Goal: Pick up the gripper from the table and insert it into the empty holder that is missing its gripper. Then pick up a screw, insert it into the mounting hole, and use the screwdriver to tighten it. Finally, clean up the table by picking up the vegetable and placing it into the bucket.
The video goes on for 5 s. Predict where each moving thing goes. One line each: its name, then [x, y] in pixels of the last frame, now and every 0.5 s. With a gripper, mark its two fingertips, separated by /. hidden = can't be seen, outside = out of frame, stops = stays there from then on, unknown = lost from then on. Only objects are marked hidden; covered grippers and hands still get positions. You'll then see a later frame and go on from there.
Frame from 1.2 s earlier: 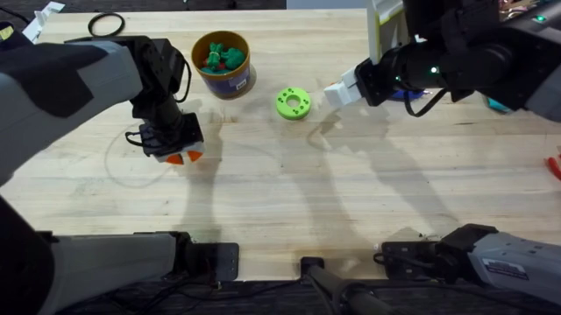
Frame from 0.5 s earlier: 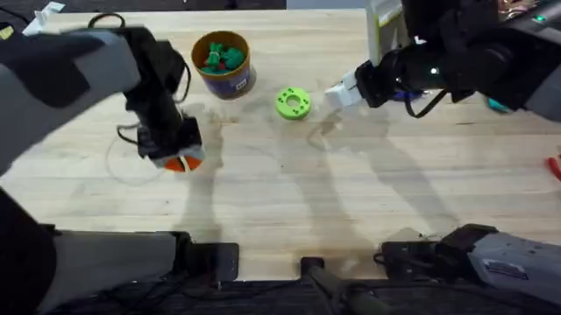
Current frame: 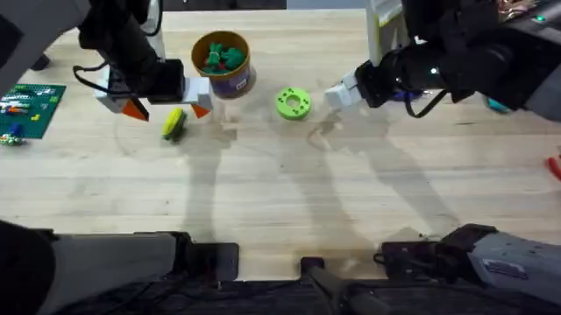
yellow and green toy corn: [174, 124] [174, 124] [174, 124] [173, 125] [164, 100] [178, 76] [198, 56] [217, 46] [224, 48] stops
left gripper: [146, 121]/[199, 118] [143, 100]/[192, 110] [155, 111]/[193, 119] [168, 116]/[190, 123] [162, 89]/[178, 96] [175, 65]/[192, 71] [195, 45]/[212, 50] [202, 36]/[229, 42] [168, 45]/[211, 57] [165, 80]/[206, 92] [177, 108]/[210, 117]

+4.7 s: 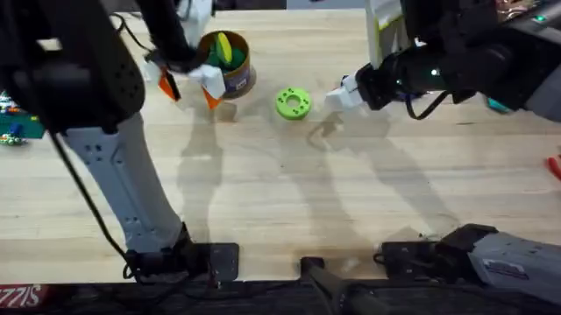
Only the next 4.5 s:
left gripper: [177, 101]/[212, 109] [177, 113]/[208, 122] stops
right gripper: [335, 96]/[368, 79] [335, 96]/[368, 79] [335, 96]/[368, 79] [335, 96]/[368, 79] [335, 96]/[368, 79] [335, 96]/[368, 79] [335, 96]/[369, 79] [342, 96]/[379, 77] [363, 94]/[410, 72] [383, 97]/[432, 82]

